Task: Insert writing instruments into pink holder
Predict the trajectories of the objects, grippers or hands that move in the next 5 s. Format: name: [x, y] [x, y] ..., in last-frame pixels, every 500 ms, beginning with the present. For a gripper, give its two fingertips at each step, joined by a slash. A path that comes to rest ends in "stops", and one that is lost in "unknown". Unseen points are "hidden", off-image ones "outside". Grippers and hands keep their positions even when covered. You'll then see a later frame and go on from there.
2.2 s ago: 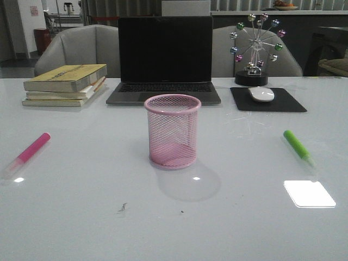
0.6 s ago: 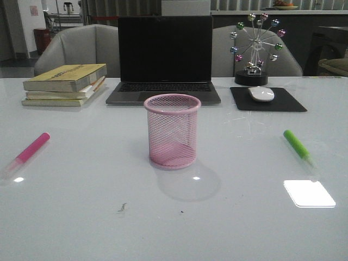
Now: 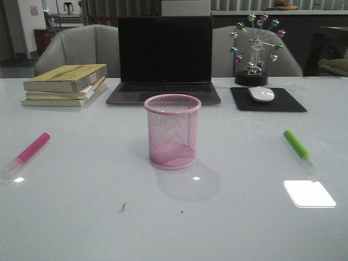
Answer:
green highlighter pen: [301, 150] [301, 150] [301, 150] [301, 150] [301, 150] [301, 150] [301, 150] [301, 150] [301, 150] [287, 118] [273, 85]
robot's right gripper: outside outside outside outside outside [316, 76]/outside [284, 108]/[317, 109] [279, 138]/[310, 139] [279, 148]/[309, 148] [286, 147]/[300, 146] [264, 95]/[278, 95]

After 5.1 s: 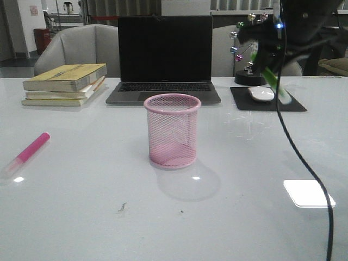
green highlighter pen: [271, 79] [208, 40] [177, 59] [172, 80] [172, 97] [172, 113] [172, 120] stops
robot's left gripper: outside outside outside outside outside outside outside outside outside outside/[4, 15] [16, 81]/[40, 80]
robot's right gripper: [255, 71]/[269, 72] [196, 29]/[211, 29] [161, 47]/[175, 45] [160, 61]/[174, 59] [158, 50]/[179, 47] outside outside outside outside outside outside

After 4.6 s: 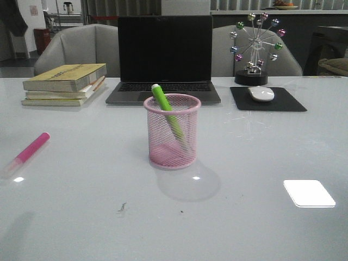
pink highlighter pen: [26, 155] [26, 155] [26, 155] [26, 155] [24, 155] [22, 155] [40, 83] [93, 11] [159, 22] [172, 54] [173, 95]
robot's left gripper: outside/[17, 28] [19, 96]/[42, 95] [23, 131]/[46, 130] [29, 135]/[51, 135] [31, 146]/[52, 146] [37, 145]/[47, 145] [49, 75]/[59, 74] outside outside [176, 40]/[187, 39] [177, 44]/[194, 44]

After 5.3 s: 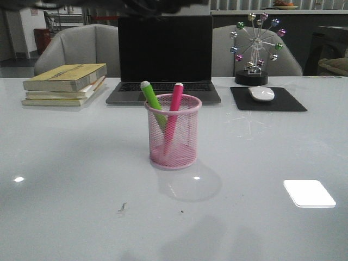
green highlighter pen: [160, 116] [169, 124] stops
pink highlighter pen: [172, 122] [180, 122] stops
robot's left gripper: [173, 2]/[192, 3] outside outside outside outside stops

